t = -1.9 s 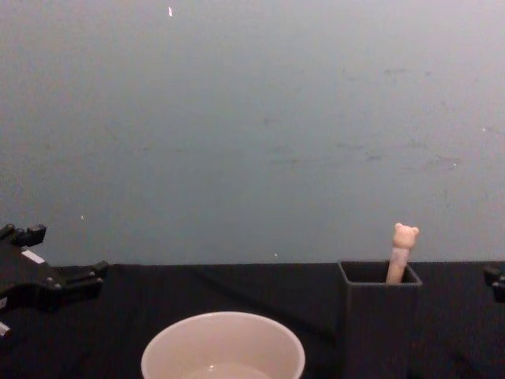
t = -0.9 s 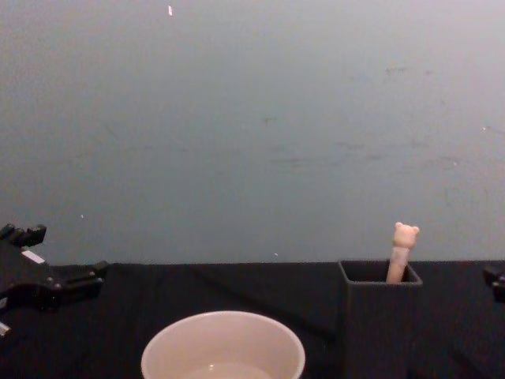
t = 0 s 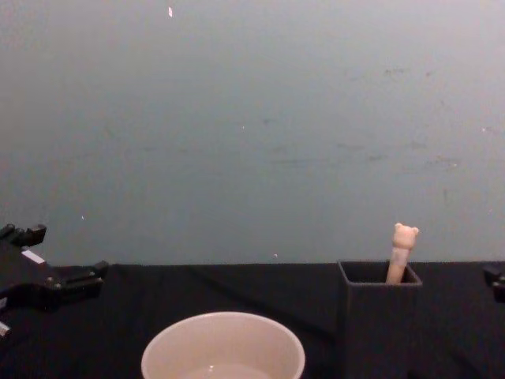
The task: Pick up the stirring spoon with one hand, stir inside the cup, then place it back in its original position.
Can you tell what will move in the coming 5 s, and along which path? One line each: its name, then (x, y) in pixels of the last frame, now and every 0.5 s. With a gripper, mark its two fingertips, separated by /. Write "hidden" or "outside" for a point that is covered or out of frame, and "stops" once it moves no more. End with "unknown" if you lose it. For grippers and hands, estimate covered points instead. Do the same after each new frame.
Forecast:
robot's right gripper: (494, 275)/outside (494, 275)/outside (492, 274)/outside (477, 263)/outside (455, 265)/(492, 240) (400, 254)/(432, 229) (371, 246)/(404, 226) (364, 247)/(397, 227) (364, 245)/(395, 227) (371, 240)/(388, 230) (379, 238)/(386, 233)

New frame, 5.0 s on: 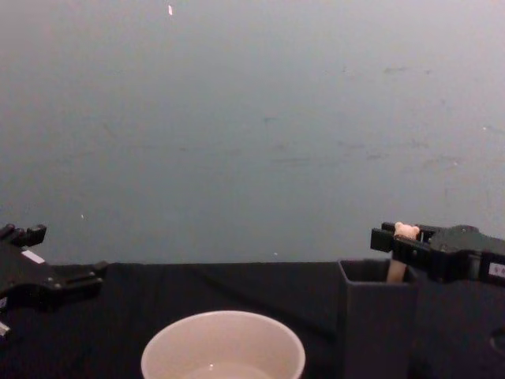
spoon with bear-shaped handle: (391, 302) (376, 277) (374, 231) (370, 169) (309, 164) (255, 222) (226, 276) (230, 290) (234, 303) (260, 313) (225, 338)
robot's right gripper: (379, 238)/(386, 233) (364, 211)/(372, 207) (355, 160)/(362, 153) (365, 89)/(373, 82) (293, 88)/(302, 81) (234, 147)/(242, 139) (203, 203)/(212, 194) (193, 234)/(202, 224) (205, 235)/(214, 224) (232, 242)/(240, 231) (195, 263)/(204, 251)

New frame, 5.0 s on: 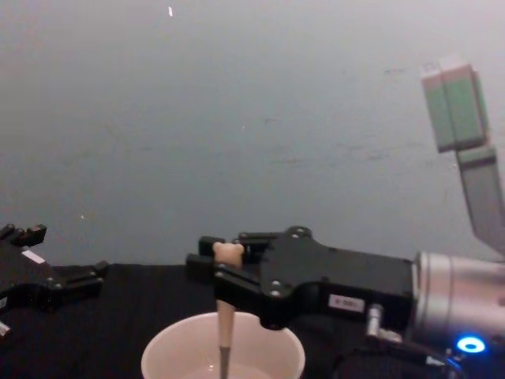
spoon with bear-shaped handle: (225, 338) (226, 309) (253, 310) (241, 325) (219, 326) (232, 299) (259, 304) (254, 332) (207, 317) (227, 298) (250, 298)
robot's right gripper: (195, 263)/(204, 251) (197, 237)/(207, 227) (225, 239)/(234, 229) (235, 258)/(243, 246) (191, 251)/(201, 239) (206, 230)/(215, 220) (232, 234)/(241, 224) (228, 255)/(237, 243) (179, 244)/(189, 233) (202, 229)/(212, 220) (225, 228)/(235, 219)

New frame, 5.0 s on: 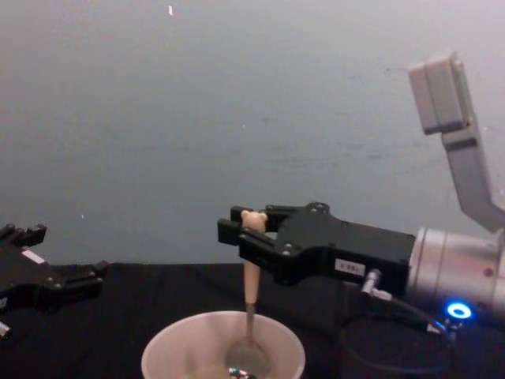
spoon with bear-shaped handle: (250, 298) (261, 319) (235, 307) (228, 289) (258, 236) (311, 157) (376, 149) (381, 199) (383, 240) (387, 274) (384, 292)
robot's right gripper: (225, 228)/(235, 219) (235, 244)/(244, 233) (191, 243)/(200, 232) (207, 219)/(216, 210) (229, 176)/(239, 168) (304, 65)/(313, 59) (371, 71)/(380, 64) (365, 121)/(374, 113) (368, 171)/(378, 165) (369, 204)/(380, 199) (365, 228)/(375, 222)

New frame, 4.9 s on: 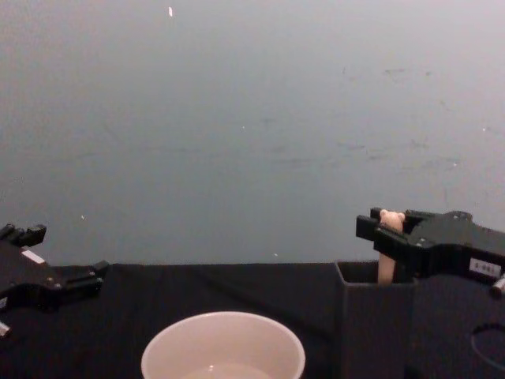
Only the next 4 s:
robot's right gripper: (365, 224)/(375, 219) (365, 226)/(375, 220) (352, 230)/(382, 213) (345, 234)/(391, 209) (398, 141)/(453, 126) (431, 254)/(489, 238) (424, 278)/(481, 259) (424, 274)/(481, 256) (424, 273)/(482, 255)

